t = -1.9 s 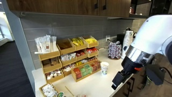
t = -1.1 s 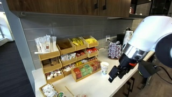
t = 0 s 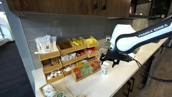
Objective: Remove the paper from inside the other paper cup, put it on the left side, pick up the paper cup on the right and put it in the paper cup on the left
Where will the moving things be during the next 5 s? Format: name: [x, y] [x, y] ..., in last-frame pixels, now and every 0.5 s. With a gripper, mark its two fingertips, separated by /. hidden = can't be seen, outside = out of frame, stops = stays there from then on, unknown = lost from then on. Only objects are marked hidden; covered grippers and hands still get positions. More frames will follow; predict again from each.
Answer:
patterned paper cup: [105, 68] [105, 68] [105, 68] [105, 68] [105, 68] [105, 67] [105, 66] [105, 64] [105, 60] [105, 55] [104, 59]
gripper: [112, 67]/[102, 65] [113, 67]/[103, 65] [116, 67]/[106, 64] [112, 67]/[104, 64] [110, 67]/[104, 65] [108, 67]/[105, 66] [107, 66]/[107, 66] [107, 62]/[107, 62] [109, 59]/[109, 59] [111, 53]/[111, 53] [107, 55]/[106, 55]

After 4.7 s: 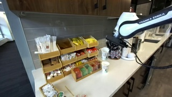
patterned paper cup: [105, 54] [103, 61] [101, 68] [99, 74] [99, 75] stops
patterned paper cup: [105, 67] [105, 67] [105, 67] [105, 67] [105, 67] [105, 67] [105, 67] [105, 66] [104, 66] [104, 59] [102, 56]
gripper: [110, 53]/[110, 53] [105, 58]/[105, 57] [104, 68]/[104, 68] [104, 72]/[103, 72] [106, 67]/[101, 65] [112, 64]/[103, 61] [112, 68]/[105, 64] [109, 68]/[106, 66] [108, 66]/[108, 65] [108, 58]/[108, 58] [107, 55]/[107, 55]

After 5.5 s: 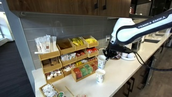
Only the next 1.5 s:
patterned paper cup: [102, 62] [101, 66] [101, 71] [100, 75]
gripper: [107, 60]/[106, 60] [107, 62]/[107, 62] [106, 64]/[106, 64] [108, 64]/[103, 63]

